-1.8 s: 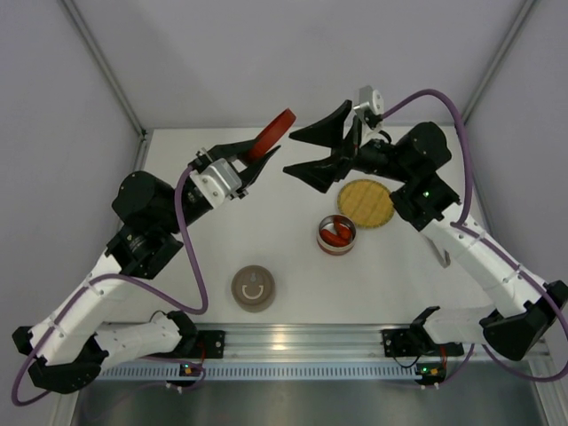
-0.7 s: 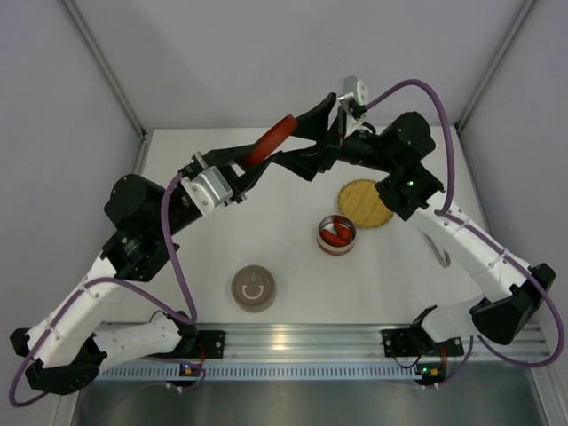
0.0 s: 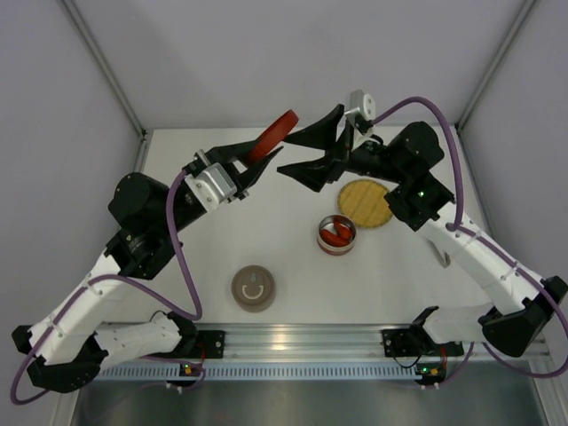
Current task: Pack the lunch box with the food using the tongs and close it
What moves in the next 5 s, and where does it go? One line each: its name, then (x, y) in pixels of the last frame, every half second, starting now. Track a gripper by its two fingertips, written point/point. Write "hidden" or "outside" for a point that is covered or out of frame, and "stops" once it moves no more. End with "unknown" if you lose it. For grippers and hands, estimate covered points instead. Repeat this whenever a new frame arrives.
red round lid: (273, 136) (270, 136) (272, 138) (275, 142) (273, 147) (271, 146) (272, 142) (272, 143) (282, 142) (297, 139) (314, 141)
robot's left gripper: (274, 133)/(281, 143) (271, 131)/(278, 140) (277, 137)/(284, 147) (280, 140)/(286, 150) (276, 143)/(283, 153) (273, 140)/(280, 150) (275, 138)/(281, 147) (277, 139)/(284, 148) (276, 141)/(283, 150) (272, 141)/(279, 151) (237, 119)/(274, 153)
robot's right gripper: (277, 166)/(282, 139) (279, 175)/(284, 146) (274, 170)/(279, 136) (273, 173)/(277, 136) (271, 166)/(273, 144) (274, 164)/(275, 152) (279, 176)/(279, 159) (278, 174)/(279, 155) (270, 160)/(271, 152) (272, 155)/(272, 154) (322, 148)/(322, 147)

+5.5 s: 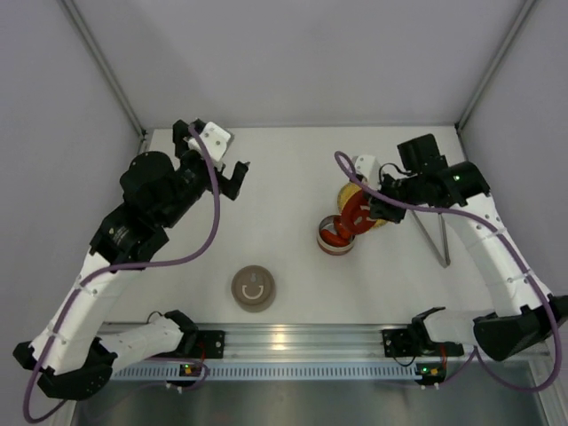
red round lid: (359, 212) (390, 245) (394, 262) (393, 262) (393, 264) (393, 264) (375, 250) (355, 235) (342, 226) (340, 228) (338, 229)
robot's left gripper: (212, 136)/(248, 161) (194, 178)/(222, 184) (198, 195)/(222, 196) (198, 197)/(222, 197) (198, 199)/(222, 198) (198, 199)/(222, 198) (203, 200)/(226, 201) (209, 194)/(228, 196) (203, 193)/(223, 194) stops
robot's right gripper: (371, 214)/(372, 214) (396, 241)/(397, 240) (402, 261)/(403, 260) (395, 261)/(395, 260) (393, 263)/(394, 262) (392, 264)/(394, 262) (394, 238)/(394, 237) (371, 208)/(371, 208) (343, 222)/(343, 222) (341, 225)/(340, 224) (337, 226)/(337, 226)

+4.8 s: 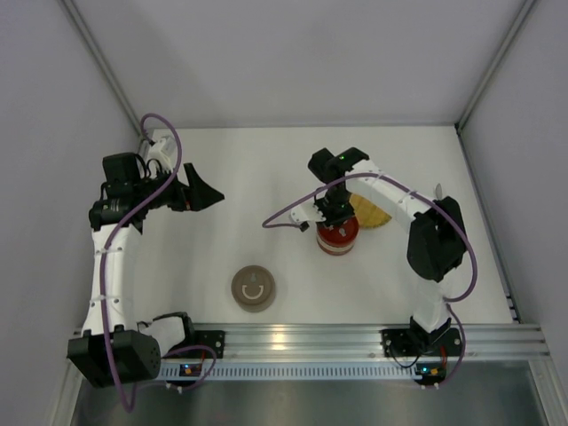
red round lid: (338, 228) (339, 232) (338, 231) (337, 230) (336, 232) (331, 242) (320, 258) (312, 278) (311, 282) (312, 279) (312, 277)
round steel container with sausages: (336, 235) (336, 235) (336, 235) (336, 235) (335, 236) (330, 245) (319, 262) (312, 283) stops
robot's left gripper: (203, 194)/(223, 195) (202, 195)/(223, 195) (203, 198)/(223, 197) (203, 198)/(223, 198) (202, 198)/(223, 198) (195, 197)/(216, 194) (192, 198)/(214, 194) (190, 202)/(213, 200) stops
robot's right gripper: (338, 225)/(338, 225) (340, 230)/(340, 229) (338, 228)/(338, 228) (337, 227)/(336, 226) (336, 229)/(336, 228) (331, 239)/(331, 238) (318, 253)/(319, 253) (308, 278)/(308, 277) (306, 288)/(309, 277) (314, 289)/(318, 266) (316, 266)/(316, 265)

